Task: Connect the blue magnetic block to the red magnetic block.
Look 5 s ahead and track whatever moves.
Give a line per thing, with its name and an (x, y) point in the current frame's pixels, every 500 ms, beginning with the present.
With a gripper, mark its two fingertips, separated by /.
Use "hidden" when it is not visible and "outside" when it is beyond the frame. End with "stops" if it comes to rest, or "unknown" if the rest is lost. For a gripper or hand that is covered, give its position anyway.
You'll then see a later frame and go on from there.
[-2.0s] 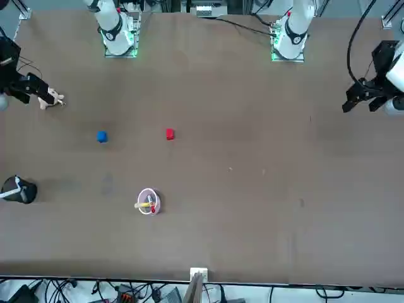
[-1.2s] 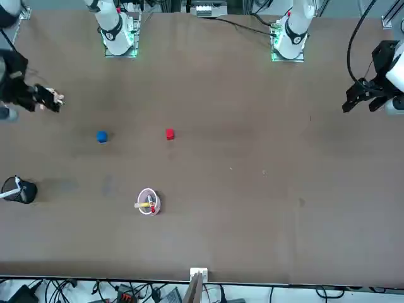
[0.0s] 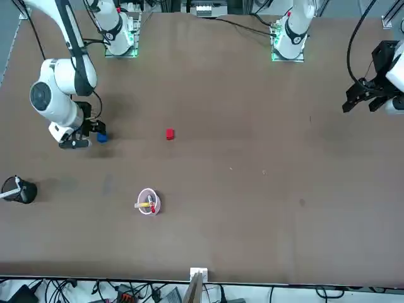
blue magnetic block: (102, 136) (102, 137) (102, 137) (103, 140) (104, 144) (105, 147) stops
left gripper: (105, 134)/(90, 134) (107, 135)/(93, 136) (109, 136)/(96, 137) (109, 139)/(97, 140) (110, 143)/(98, 144) (111, 146)/(99, 147) (113, 147)/(100, 148) (114, 148)/(100, 149) (127, 140)/(111, 141) (146, 135)/(130, 137) (162, 133)/(147, 135)

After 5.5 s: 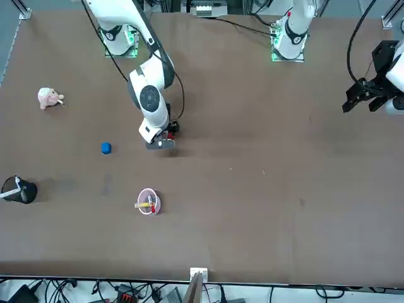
red magnetic block: (170, 134) (170, 134) (170, 135) (170, 136) (169, 138) (161, 143) (140, 149) (122, 151) (117, 148) (116, 146) (113, 146)
left gripper: (178, 131)/(164, 133) (179, 134)/(165, 135) (177, 134)/(167, 136) (176, 135)/(166, 136) (175, 138)/(165, 137) (166, 146)/(159, 140) (139, 157)/(140, 143) (120, 160)/(121, 144) (116, 156)/(117, 142) (115, 153)/(116, 140) (112, 153)/(113, 139)

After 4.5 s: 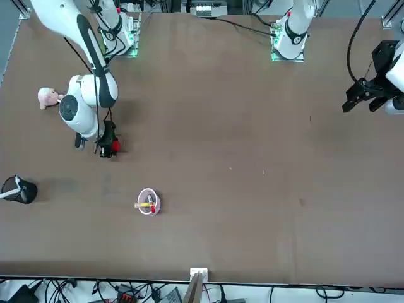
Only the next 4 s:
left gripper: (115, 153)/(116, 140) (112, 153)/(113, 139) (112, 153)/(113, 138) (111, 155)/(112, 137) (110, 156)/(107, 133) (99, 149)/(92, 127) (78, 138)/(64, 123) (60, 122)/(37, 120) (54, 109)/(30, 107)

